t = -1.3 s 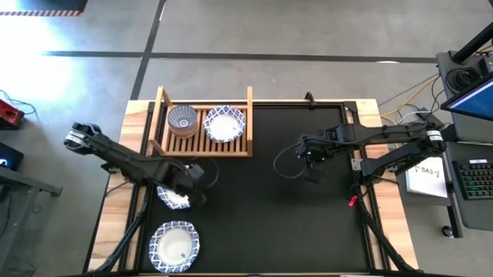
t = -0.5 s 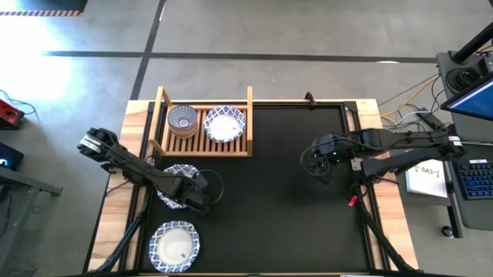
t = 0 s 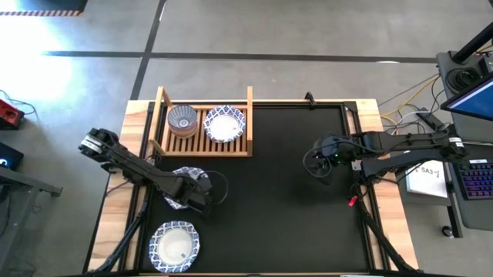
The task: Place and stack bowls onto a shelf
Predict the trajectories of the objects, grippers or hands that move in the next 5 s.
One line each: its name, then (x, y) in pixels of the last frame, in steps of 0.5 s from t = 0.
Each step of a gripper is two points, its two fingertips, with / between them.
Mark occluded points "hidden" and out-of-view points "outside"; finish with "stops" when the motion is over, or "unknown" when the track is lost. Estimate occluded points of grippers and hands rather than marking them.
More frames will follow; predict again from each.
blue patterned white dish: (186, 189) (199, 167) (212, 145) (223, 127) stops
left gripper: (197, 200)/(199, 197) (205, 181)/(206, 178) (213, 162)/(214, 159) (219, 146)/(220, 142) (220, 142)/(220, 138) (220, 139)/(220, 134) (215, 153)/(215, 139) (206, 196)/(210, 182) (183, 235)/(196, 223) (167, 240)/(180, 229) (162, 239)/(172, 231)
right gripper: (319, 172)/(316, 158) (319, 172)/(316, 158) (319, 172)/(316, 158) (319, 172)/(316, 158) (319, 172)/(316, 158) (319, 172)/(316, 158) (319, 172)/(316, 158) (319, 172)/(316, 158) (305, 165)/(307, 152) (302, 164)/(304, 152) (300, 163)/(303, 152)

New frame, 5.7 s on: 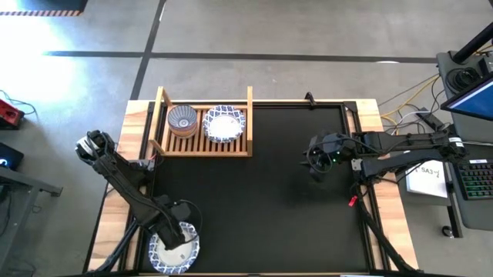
blue patterned white dish: (174, 248) (177, 249) (188, 242) (206, 228) (224, 211) (243, 194) (236, 177) (227, 154) (223, 129) (223, 117) (223, 119)
left gripper: (167, 242)/(170, 240) (169, 247)/(173, 245) (178, 243)/(181, 241) (194, 230)/(197, 228) (210, 213)/(213, 212) (226, 197)/(229, 196) (221, 180)/(224, 178) (212, 158)/(215, 157) (207, 135)/(210, 133) (207, 122)/(210, 121) (208, 123)/(212, 122)
right gripper: (300, 163)/(303, 152) (300, 163)/(303, 152) (299, 162)/(302, 152) (294, 163)/(297, 152) (285, 169)/(286, 156) (276, 174)/(275, 159) (278, 176)/(276, 161) (283, 176)/(280, 161) (288, 175)/(285, 159) stops

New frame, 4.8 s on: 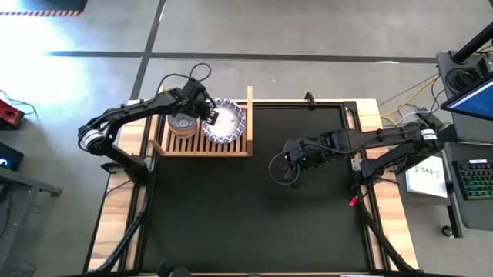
left gripper: (209, 124)/(212, 123) (208, 122)/(212, 122) (204, 117)/(213, 116) (211, 125)/(217, 114) (212, 138)/(209, 127) (204, 142)/(200, 132) (203, 143)/(200, 133) (201, 143)/(198, 133) stops
right gripper: (292, 173)/(289, 158) (292, 173)/(289, 158) (292, 173)/(289, 158) (295, 165)/(295, 152) (298, 164)/(299, 153) (299, 165)/(302, 154) (302, 160)/(305, 149) (303, 152)/(308, 143) (308, 137)/(314, 129) (312, 132)/(319, 126) (314, 131)/(321, 124)

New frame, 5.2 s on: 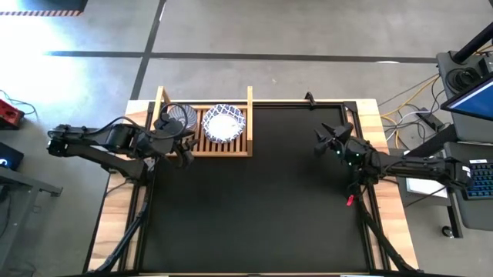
left gripper: (199, 141)/(196, 132) (198, 141)/(195, 132) (203, 149)/(200, 138) (208, 155)/(203, 145) (202, 149)/(196, 141) (195, 136)/(188, 130) (192, 127)/(184, 122) (188, 120)/(180, 115) (186, 117)/(178, 113) (185, 121)/(177, 115) (182, 122)/(174, 117)
right gripper: (315, 130)/(322, 123) (334, 118)/(342, 110) (336, 115)/(344, 106) stops

